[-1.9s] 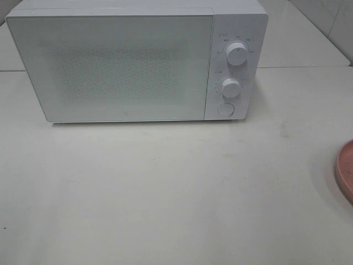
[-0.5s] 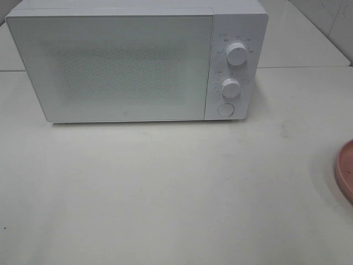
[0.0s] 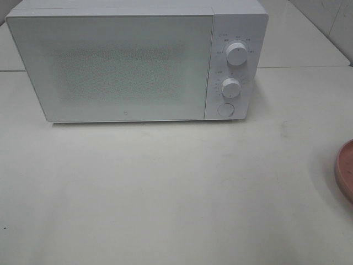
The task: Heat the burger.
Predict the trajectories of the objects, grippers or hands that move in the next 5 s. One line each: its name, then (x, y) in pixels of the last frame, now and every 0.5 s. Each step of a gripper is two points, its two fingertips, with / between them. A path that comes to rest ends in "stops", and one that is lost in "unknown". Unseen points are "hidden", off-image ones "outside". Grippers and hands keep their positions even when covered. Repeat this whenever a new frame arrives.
black robot gripper: outside (321, 84)/(321, 91) (296, 67)/(298, 73) (278, 63)/(280, 68) (265, 79)/(267, 83) (247, 98)/(250, 99) (236, 108)/(240, 108) (236, 107)/(240, 107) (245, 103)/(247, 105) (241, 115)/(243, 118) (238, 128)/(240, 131)

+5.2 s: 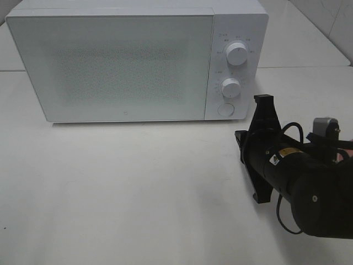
white microwave door: (117, 68) (117, 68) (117, 68) (117, 68) (117, 68) (117, 68) (117, 68) (116, 73) (86, 107) (69, 121) (67, 122)
black robot gripper: (237, 132)/(238, 136) (232, 119)/(234, 122) (227, 112)/(228, 116) (224, 110)/(226, 114) (226, 108)/(227, 112) (224, 108)/(226, 112) (221, 108)/(222, 112) (220, 108)/(222, 111) (220, 108)/(222, 111) (221, 108)/(223, 111) (226, 108)/(227, 112)

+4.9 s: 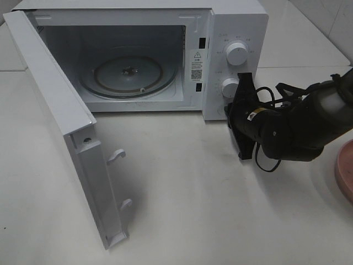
black robot gripper: (226, 108)/(227, 111) (226, 110)/(228, 114) (232, 130)/(235, 133) (254, 164)/(260, 165) (292, 191)/(307, 187) (320, 195)/(342, 187) (324, 189)/(347, 179) (320, 190)/(345, 176) (316, 190)/(343, 173) (325, 192)/(344, 178) (342, 192)/(348, 184)

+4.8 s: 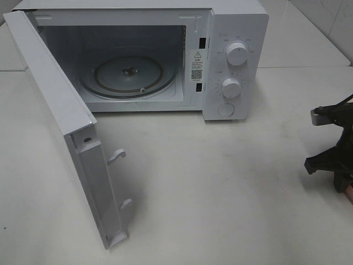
pink plate: (349, 172) (351, 174) hidden hidden hidden (347, 155) (336, 157) (306, 168) (264, 173) (228, 167) (217, 151)
burger with lettuce: hidden hidden hidden hidden hidden hidden (340, 125) (309, 131) (256, 133) (210, 125) (199, 116)
black robot gripper: (340, 190)/(346, 182) (345, 195)/(351, 187) (348, 190)/(352, 183) (352, 185)/(352, 178) (347, 190)/(348, 182) (341, 194)/(344, 186) (334, 200)/(335, 191) (318, 213)/(319, 202) (287, 218)/(289, 207) (256, 211)/(257, 201) (247, 189)/(248, 179)

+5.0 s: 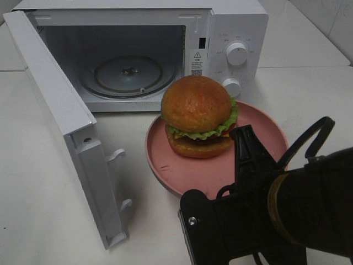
pink plate: (217, 151) (201, 132) (200, 128) (195, 127) (190, 126) (186, 125) (177, 115) (156, 111) (140, 102) (129, 91) (126, 82)
burger with lettuce: (199, 116) (181, 100) (178, 100) (173, 100) (168, 100) (163, 100) (157, 90) (139, 87) (128, 78) (120, 68) (117, 59)
black robot gripper: (247, 189)/(248, 179) (232, 166)/(233, 157) (236, 158)/(238, 149) (235, 154)/(237, 145) (234, 149)/(235, 141) (232, 145)/(234, 137) (220, 134)/(221, 126) (193, 128)/(195, 120) (172, 117)/(174, 109) (156, 104)/(157, 97) (149, 94)/(151, 88)

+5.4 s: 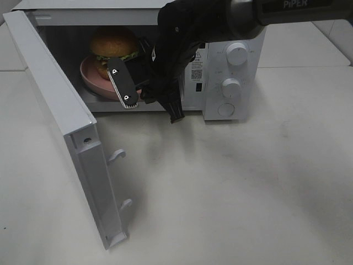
pink plate: (125, 76) (123, 70) (126, 67) (128, 70) stops
black robot gripper: (144, 88)/(146, 82) (139, 84)/(141, 78) (142, 82)/(143, 76) (143, 92)/(144, 71) (146, 105)/(145, 64) (163, 110)/(163, 62) (185, 112)/(186, 65) (220, 123)/(225, 83) (277, 146)/(284, 110) (304, 158)/(325, 133) (328, 185)/(352, 160)

